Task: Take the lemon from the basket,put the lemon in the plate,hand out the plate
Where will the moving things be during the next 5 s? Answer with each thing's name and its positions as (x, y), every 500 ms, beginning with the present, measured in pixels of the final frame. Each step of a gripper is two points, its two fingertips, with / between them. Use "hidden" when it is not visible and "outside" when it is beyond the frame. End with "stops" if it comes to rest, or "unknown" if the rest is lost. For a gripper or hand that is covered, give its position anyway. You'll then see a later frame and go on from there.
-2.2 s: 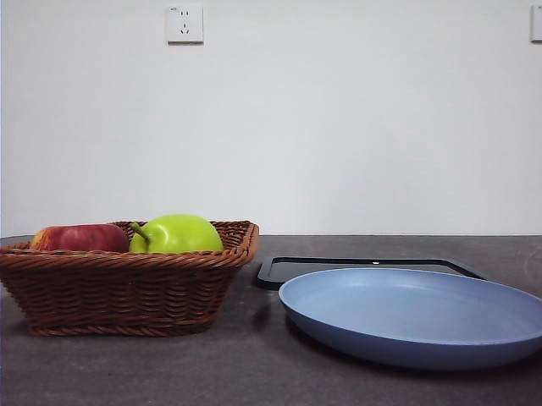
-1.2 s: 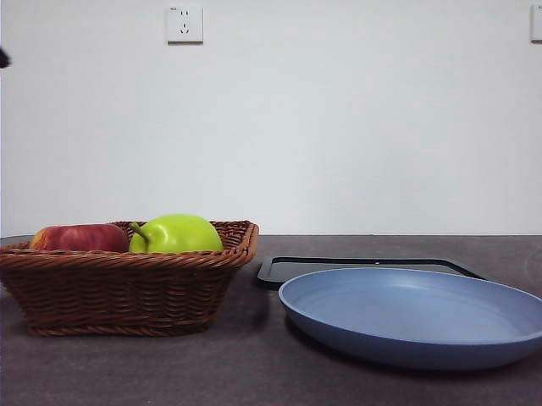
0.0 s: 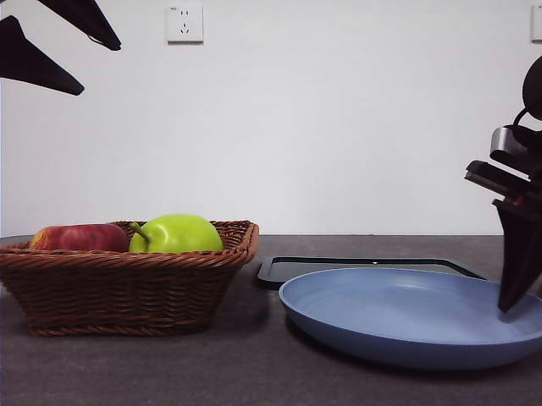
blue plate: (417, 317) (417, 282) (434, 220) (439, 201) (437, 201) (429, 197) (426, 196) (425, 197) (417, 206) (386, 232) (362, 253)
yellow-green lemon: hidden hidden hidden hidden (202, 77) (329, 68) (395, 124) (408, 160) (403, 176) (373, 214) (353, 238)
left gripper: (81, 91)/(119, 47) (89, 85)/(128, 38) (123, 155)/(169, 129) (136, 226)/(183, 216) (160, 154)/(210, 146) (298, 83)/(368, 70) (360, 136)/(440, 132) (366, 137)/(445, 124) (361, 101)/(435, 69) outside outside
right gripper: (503, 310)/(511, 321) (517, 272)/(526, 282) (536, 214)/(540, 224) (540, 197)/(540, 207) (540, 198)/(540, 208) (535, 196)/(540, 206) (534, 196)/(540, 207) (534, 197)/(540, 207) (520, 204)/(528, 213) (470, 228)/(477, 234) (427, 248)/(441, 255)

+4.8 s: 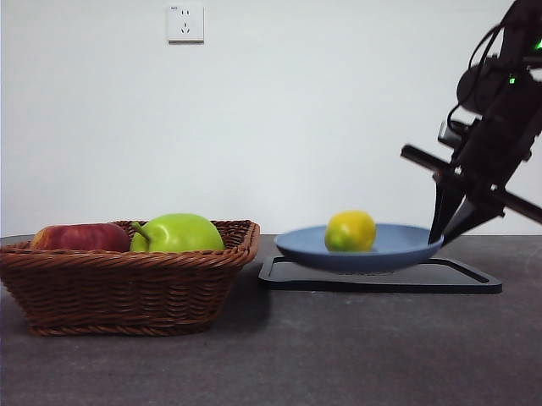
blue plate: (359, 248) (367, 262) stops
yellow-green lemon: (350, 233) (359, 247) stops
right gripper: (429, 244)/(435, 249) (422, 253)/(450, 266) (451, 134)/(458, 137) (466, 27)/(471, 30) outside outside outside outside outside outside outside

